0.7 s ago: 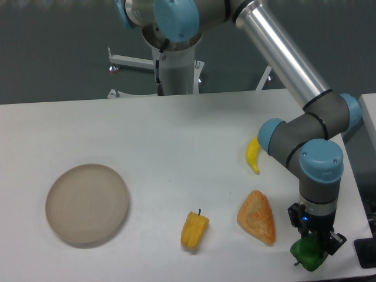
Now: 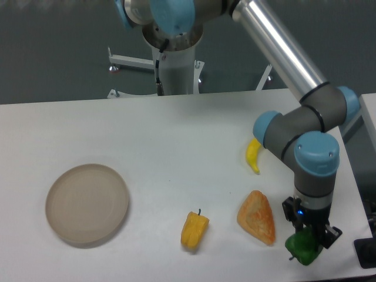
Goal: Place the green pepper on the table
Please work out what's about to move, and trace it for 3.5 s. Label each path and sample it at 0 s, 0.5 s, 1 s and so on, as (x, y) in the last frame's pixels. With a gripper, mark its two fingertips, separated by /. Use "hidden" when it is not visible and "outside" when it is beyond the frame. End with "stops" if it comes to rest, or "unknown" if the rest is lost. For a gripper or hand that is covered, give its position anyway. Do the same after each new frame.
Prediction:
green pepper: (304, 247) (270, 201) (224, 170) (196, 170) (187, 176) (190, 179) stops
gripper: (313, 246)/(306, 241) (285, 199)/(279, 194) (230, 165)/(225, 161) (191, 168)/(185, 164) (194, 176)/(189, 172) (195, 178)/(190, 174) (210, 185)/(187, 168) (246, 188)/(218, 172)

